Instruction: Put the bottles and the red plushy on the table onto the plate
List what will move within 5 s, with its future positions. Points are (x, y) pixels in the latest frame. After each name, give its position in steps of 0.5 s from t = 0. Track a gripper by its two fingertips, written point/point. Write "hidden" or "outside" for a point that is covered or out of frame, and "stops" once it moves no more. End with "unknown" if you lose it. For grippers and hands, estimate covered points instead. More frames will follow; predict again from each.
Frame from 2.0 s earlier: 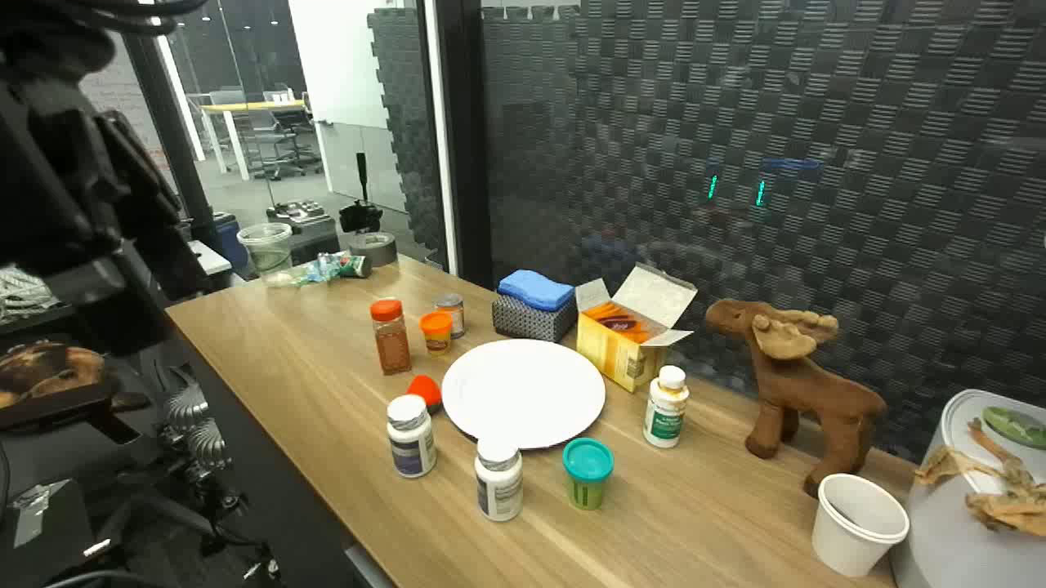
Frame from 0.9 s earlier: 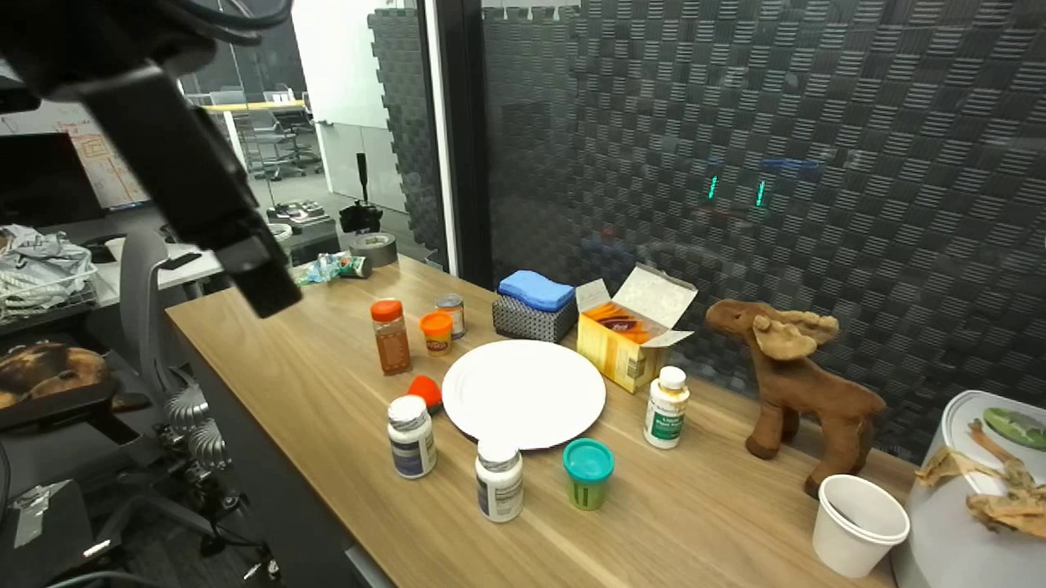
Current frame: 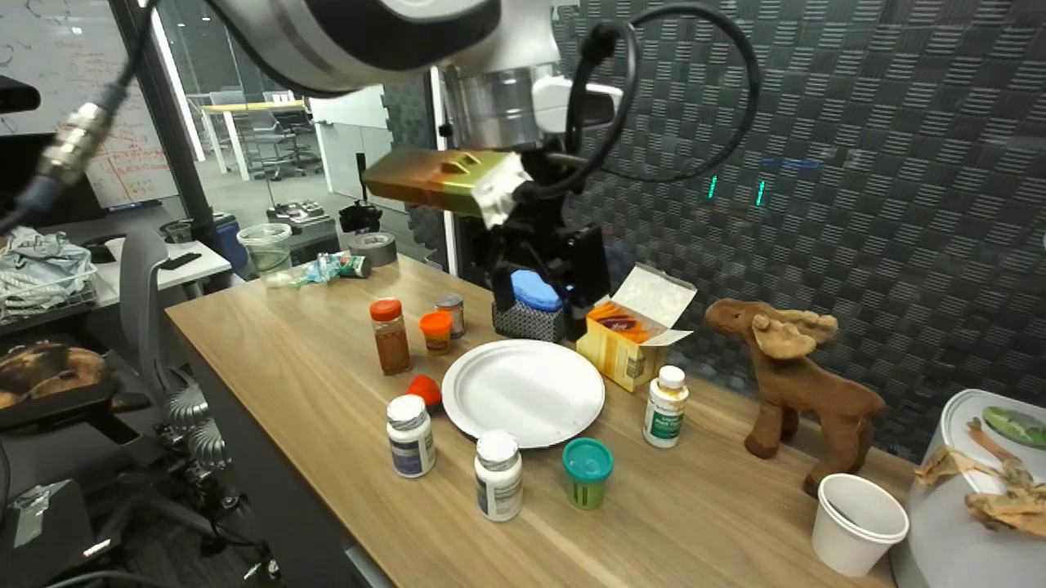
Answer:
white bottle with green label: (665, 408) (665, 408) (665, 408) (665, 408) (663, 408) (641, 385) (590, 319) (512, 315) (515, 338) (535, 351) (536, 351)
gripper: (575, 337)/(509, 311) (663, 350)/(593, 328) (705, 380)/(631, 353) (698, 389)/(638, 365) (680, 393)/(657, 383) (663, 377)/(641, 369) (600, 295)/(579, 291) (517, 294)/(500, 290) (519, 319)/(503, 314) (538, 335)/(521, 329) (575, 300)/(530, 283)

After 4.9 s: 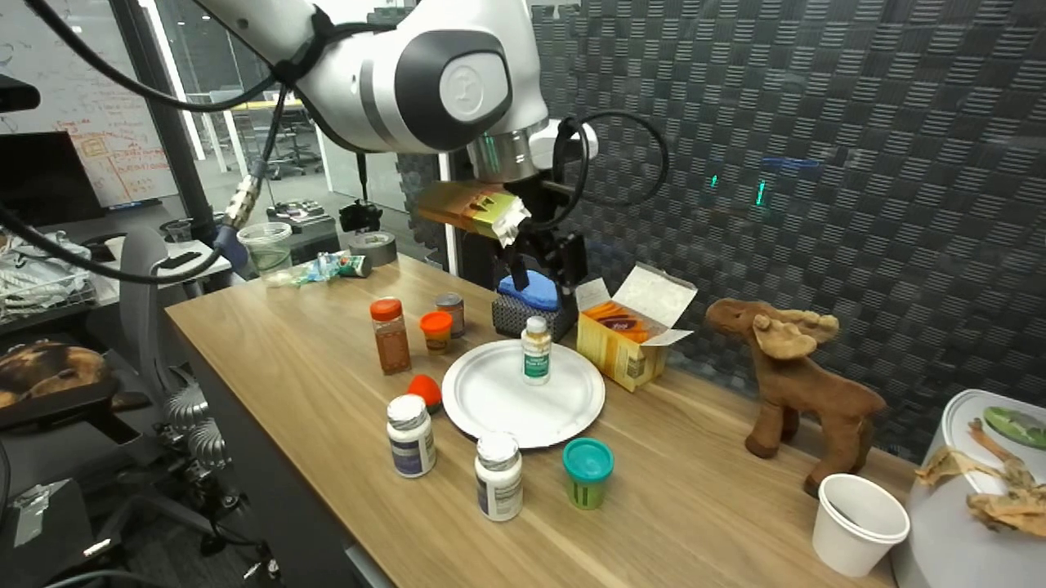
green tub with teal lid: (587, 472) (587, 472) (587, 472) (587, 472) (587, 472) (588, 474) (597, 483) (572, 379) (540, 347) (534, 379) (548, 395)
gripper: (566, 307)/(525, 291) (640, 354)/(582, 320) (623, 486)/(572, 424) (588, 472)/(551, 411) (585, 495)/(550, 433) (605, 493)/(573, 442) (621, 497)/(598, 461) (616, 393)/(590, 368) (550, 345)/(522, 331) (561, 379)/(534, 361) (566, 410)/(549, 389)

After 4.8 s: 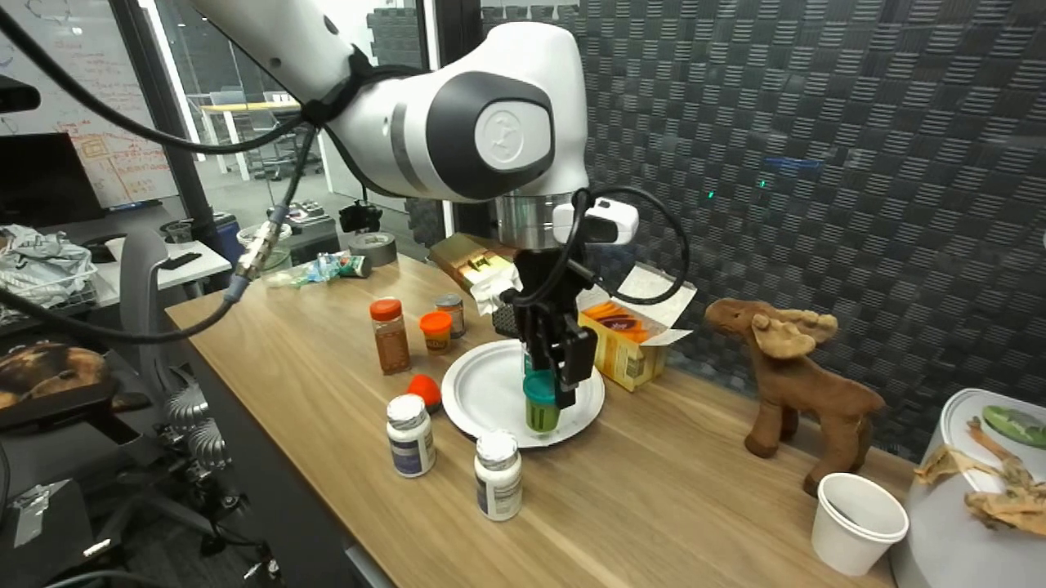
green tub with teal lid: (543, 402) (555, 385) (555, 380) (553, 376) (554, 372) (562, 368) stops
gripper: (566, 405)/(544, 384) (573, 395)/(561, 375) (576, 378)/(570, 360) (559, 380)/(558, 361) (564, 380)/(565, 362) (573, 377)/(573, 359) (576, 379)/(576, 356) (622, 329)/(614, 299) (636, 278)/(617, 248) (570, 353)/(550, 302) (491, 437)/(479, 372)

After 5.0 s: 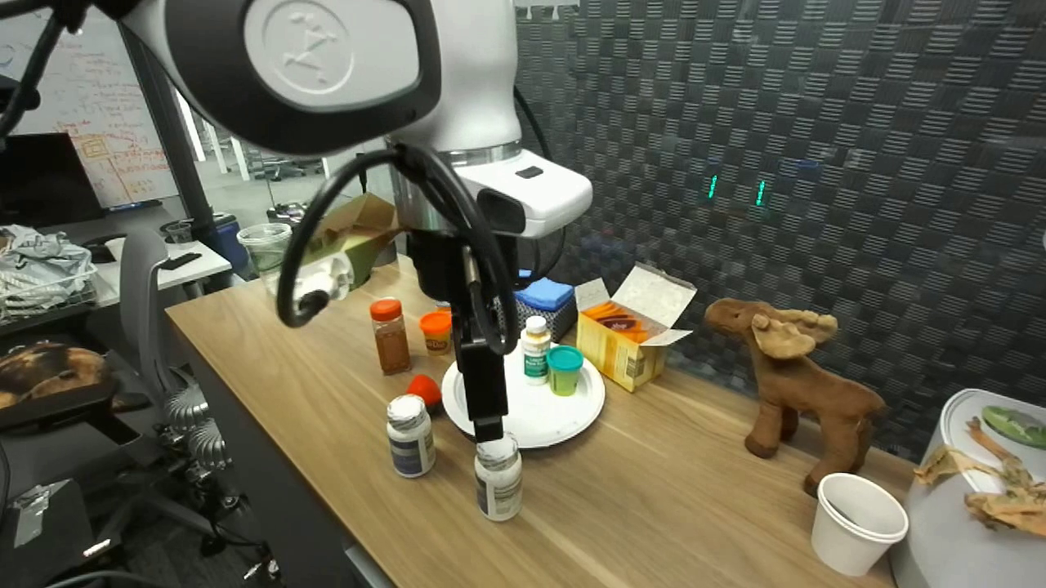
white bottle with white and navy label: (499, 477) (499, 477) (501, 476) (505, 470) (523, 387) (524, 368) (547, 399) (567, 389) (561, 385) (551, 389) (550, 391)
gripper: (491, 437)/(479, 372) (486, 473)/(473, 407) (501, 489)/(487, 431) (515, 471)/(507, 439) (535, 379)/(525, 353) (536, 361)/(527, 341) (560, 393)/(552, 372) (580, 384)/(574, 363) (574, 377)/(569, 357) (562, 386)/(559, 365) (563, 387)/(560, 367)

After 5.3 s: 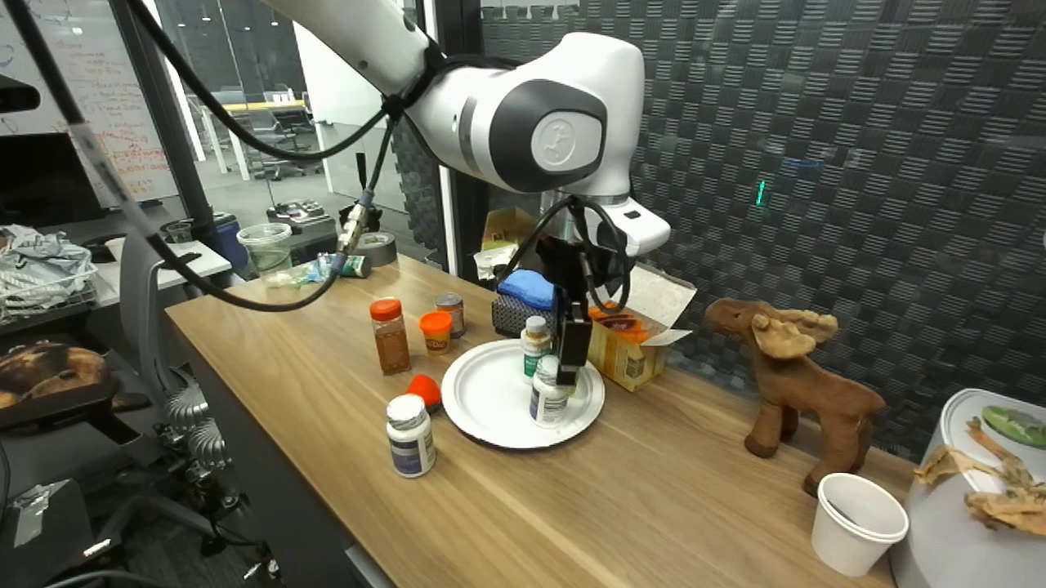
white bottle with purple label: (410, 436) (410, 436) (410, 436) (410, 436) (410, 436) (410, 436) (415, 435) (430, 419) (447, 398) (464, 392) (475, 394)
gripper: (566, 385)/(561, 353) (597, 323)/(582, 286) (542, 297)/(522, 261) (422, 365)/(405, 324) (408, 419)/(387, 371) (405, 444)/(383, 392) (410, 437)/(398, 412) (424, 426)/(411, 403) (448, 374)/(433, 357) (469, 372)/(452, 356) (478, 393)/(463, 374)

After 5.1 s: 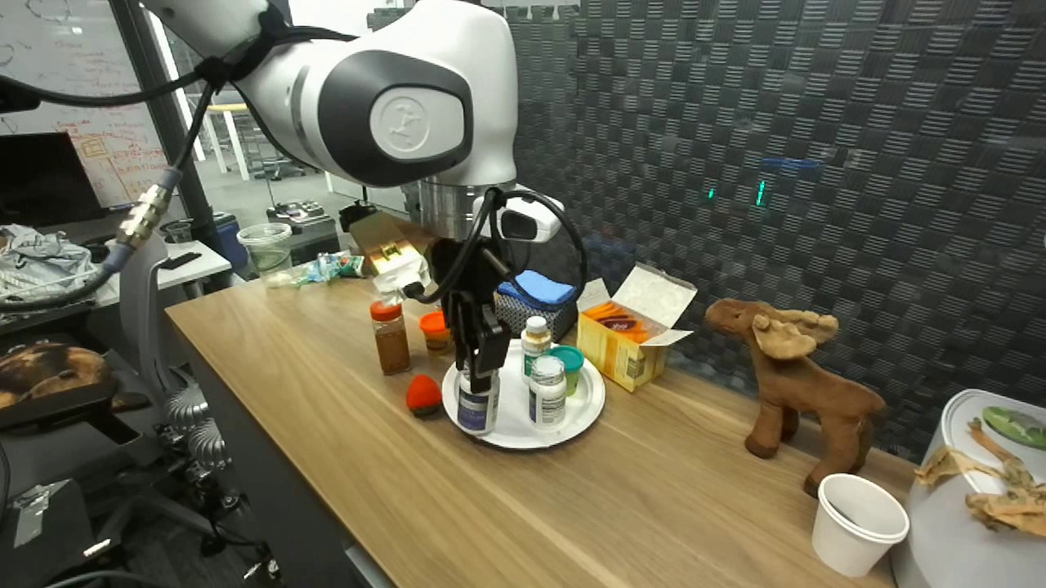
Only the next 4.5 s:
white bottle with purple label: (477, 395) (488, 392) (502, 395) (515, 397) stops
gripper: (480, 390)/(466, 371) (490, 390)/(476, 370) (504, 392)/(491, 372) (522, 395)/(505, 371) (511, 345)/(477, 310) (456, 273)/(415, 256) (449, 271)/(408, 258) (460, 280)/(418, 269) (449, 289)/(407, 279) (451, 299)/(410, 289)

